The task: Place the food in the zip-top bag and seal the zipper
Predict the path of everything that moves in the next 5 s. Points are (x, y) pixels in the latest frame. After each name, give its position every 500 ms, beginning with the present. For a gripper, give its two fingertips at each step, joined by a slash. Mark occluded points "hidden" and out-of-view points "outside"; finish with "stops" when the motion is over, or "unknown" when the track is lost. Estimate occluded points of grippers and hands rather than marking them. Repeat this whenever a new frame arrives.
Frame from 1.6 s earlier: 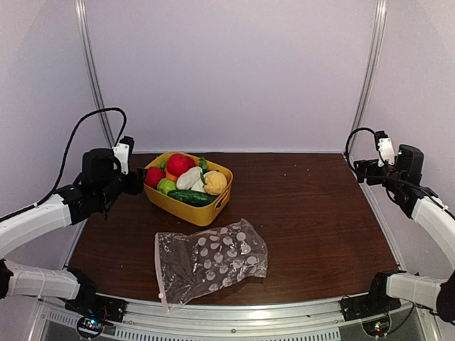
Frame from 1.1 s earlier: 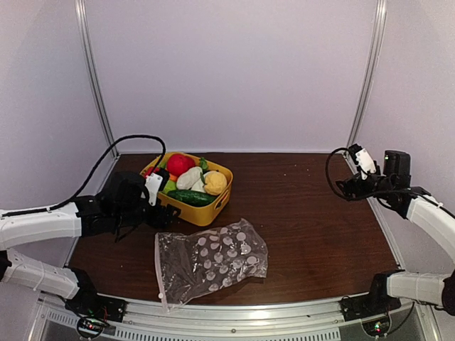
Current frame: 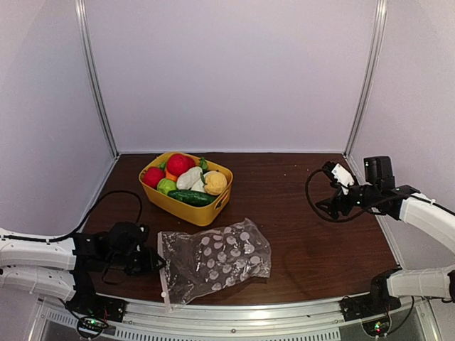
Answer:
clear zip-top bag with white dots: (213, 261) (253, 239) (278, 219) (280, 201) (283, 183) (284, 173) (285, 170) (284, 168) (286, 166) stops
robot's left gripper: (160, 264)/(165, 262) (195, 232)/(196, 232) (265, 180)/(265, 180) (286, 152)/(286, 152) (289, 164)/(289, 164) (288, 164)/(288, 164) (273, 164)/(290, 168) (279, 164)/(291, 166) (273, 166)/(274, 166) (267, 169)/(267, 169) (287, 168)/(287, 168)
robot's right gripper: (316, 204)/(330, 185) (315, 178)/(326, 159) (296, 161)/(304, 151) (294, 140)/(305, 138) (287, 152)/(294, 153) (290, 152)/(292, 152) (291, 154)/(291, 154) (293, 151)/(293, 151) (297, 154)/(297, 154) (307, 161)/(307, 161) (298, 152)/(304, 151)

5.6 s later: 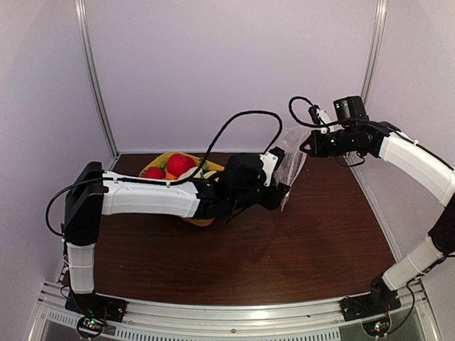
clear zip-top bag with white dots: (291, 161) (296, 156) (298, 156) (299, 157) (300, 157) (303, 156) (303, 159) (299, 164) (295, 169) (293, 171) (287, 171)
robot's left gripper: (274, 180)/(289, 188) (283, 177)/(293, 183) (281, 184)/(289, 190) (283, 185)/(288, 188) (284, 185)/(286, 187) (284, 188)/(286, 189) (280, 189)/(287, 193) (285, 161)/(299, 167) (279, 168)/(291, 171) (287, 166)/(291, 167) (279, 169)/(280, 169)
robot's right gripper: (302, 148)/(302, 148) (304, 146)/(304, 146) (307, 145)/(307, 145) (307, 145)/(307, 145) (309, 145)/(309, 145) (315, 145)/(315, 145) (315, 144)/(315, 144) (301, 150)/(301, 150) (299, 153)/(299, 153) (296, 156)/(296, 156) (291, 166)/(298, 166)

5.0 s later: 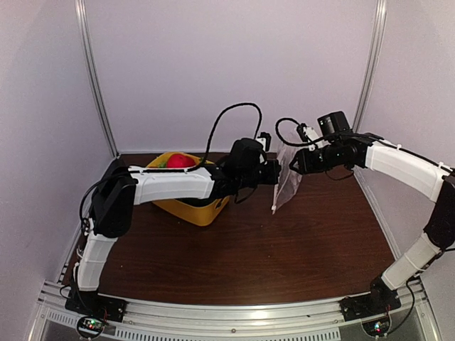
clear zip-top bag with white dots: (287, 171) (287, 168) (291, 162) (297, 159) (313, 157) (319, 166) (301, 174) (295, 177) (297, 172) stops
round yellow toy food: hidden hidden hidden hidden (215, 183) (215, 183) (215, 183) (215, 183) (230, 171) (269, 167) (296, 176)
robot's left gripper: (280, 168)/(280, 168) (280, 162)/(280, 162) (274, 169)/(274, 169) (275, 172)/(285, 172) (212, 144)/(237, 147) (195, 166)/(219, 171) (203, 177)/(225, 183) (205, 181)/(224, 187) (204, 166)/(222, 171) (268, 168)/(282, 173) (287, 176)/(298, 177)
robot's right gripper: (291, 166)/(299, 166) (287, 167)/(294, 166) (305, 159)/(305, 159) (321, 147)/(321, 147) (340, 146)/(340, 146) (341, 158)/(341, 158) (314, 176)/(314, 176) (307, 180)/(307, 180) (307, 177)/(307, 177) (302, 169)/(302, 169) (300, 170)/(300, 170)

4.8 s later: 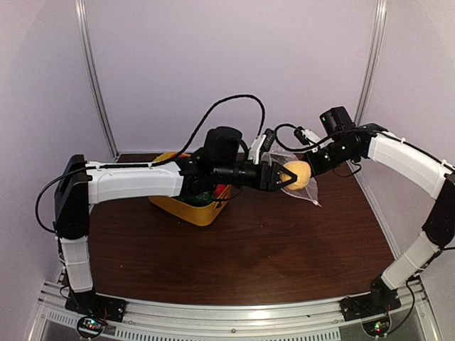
clear zip-top bag with white dots: (294, 175) (294, 169) (292, 167) (308, 172) (315, 178) (310, 167) (312, 163) (313, 159) stops
round yellow toy food: (296, 175) (296, 178) (294, 166) (294, 162) (300, 171) (318, 187) (312, 187) (307, 187) stops
red toy apple: (178, 164) (178, 164) (178, 164) (178, 164) (178, 164) hidden hidden (178, 164) (178, 164) (178, 163) (192, 153)
robot's left gripper: (283, 176)/(295, 178) (286, 178)/(296, 179) (282, 172)/(294, 170) (280, 169)/(294, 162) (286, 173)/(302, 166) (288, 133)/(305, 129) (205, 164)/(230, 169) (160, 165)/(186, 168) (167, 163)/(188, 166) (168, 159)/(188, 163) (170, 154)/(187, 157)
robot's right gripper: (298, 172)/(298, 172) (302, 166)/(302, 166) (301, 165)/(301, 165) (305, 164)/(305, 164) (303, 162)/(303, 162) (313, 154)/(313, 154) (323, 140)/(323, 140) (323, 146)/(323, 146) stops

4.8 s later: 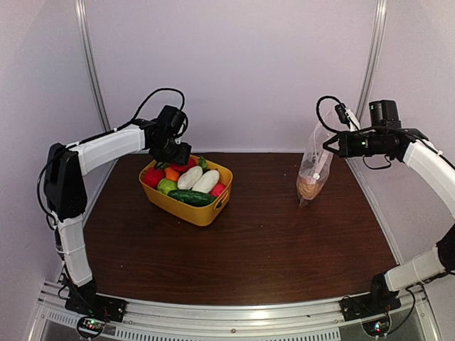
clear zip-top bag with white dots: (314, 159) (311, 158) (295, 160) (289, 162) (290, 161) (286, 171) (285, 173) (296, 167) (306, 160) (301, 166) (300, 166)
round yellow toy food: (309, 187) (307, 186) (298, 189) (296, 190) (296, 188) (293, 197) (286, 204) (301, 199) (317, 194) stops
red toy apple: (178, 162) (221, 135) (252, 140) (274, 150) (280, 151) (277, 148) (292, 164) (304, 170) (316, 176) (311, 178) (310, 178)
robot's left gripper: (170, 157)/(187, 160) (203, 130)/(219, 132) (244, 142)/(256, 141) (266, 151)/(276, 148) (271, 151)/(283, 146) (263, 154)/(278, 149) (259, 127)/(281, 124) (219, 138)/(245, 143) (176, 170)/(200, 177) (177, 171)/(196, 175) (180, 171)/(195, 176)
robot's right gripper: (325, 146)/(325, 146) (320, 144)/(320, 144) (298, 152)/(298, 152) (288, 153)/(288, 153) (291, 152)/(291, 152) (287, 152)/(287, 152) (297, 137)/(297, 137) (323, 124)/(323, 124) (304, 143)/(304, 143) (299, 153)/(299, 153) (298, 155)/(298, 155)

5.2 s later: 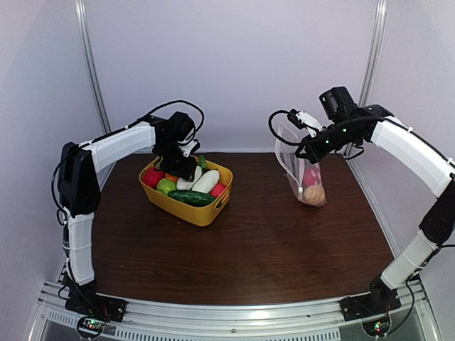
clear zip-top bag with white dots: (300, 166) (300, 166) (299, 168) (298, 171) (286, 174) (282, 179) (285, 178) (286, 173) (287, 173) (297, 165) (317, 144)
round yellow toy food: (314, 195) (314, 195) (312, 196) (311, 196) (299, 198) (296, 201) (297, 205) (292, 207) (292, 207) (296, 203) (326, 174)
red toy apple: (309, 178) (309, 178) (308, 178) (307, 178) (291, 180) (289, 183) (291, 186) (286, 189) (287, 190) (288, 188) (321, 161)
white toy radish with green leaves: (190, 176) (189, 164) (220, 158) (260, 163) (266, 174) (270, 170) (278, 172) (289, 173) (285, 177) (287, 170) (315, 143)
robot's left gripper: (181, 176)/(192, 181) (180, 164)/(190, 167) (212, 141)/(221, 141) (250, 167)/(258, 166) (257, 179)/(265, 178) (261, 174)/(269, 167) (265, 164)/(277, 146) (248, 127)/(261, 119) (261, 167)/(274, 164) (244, 163)/(264, 163) (178, 170)/(200, 175)
robot's right gripper: (297, 155)/(297, 155) (297, 156)/(297, 156) (296, 156)/(296, 156) (289, 157)/(289, 157) (286, 155)/(286, 155) (279, 171)/(279, 171) (289, 160)/(289, 160) (299, 151)/(299, 151) (295, 152)/(295, 152) (309, 141)/(309, 141) (318, 135)/(318, 135)

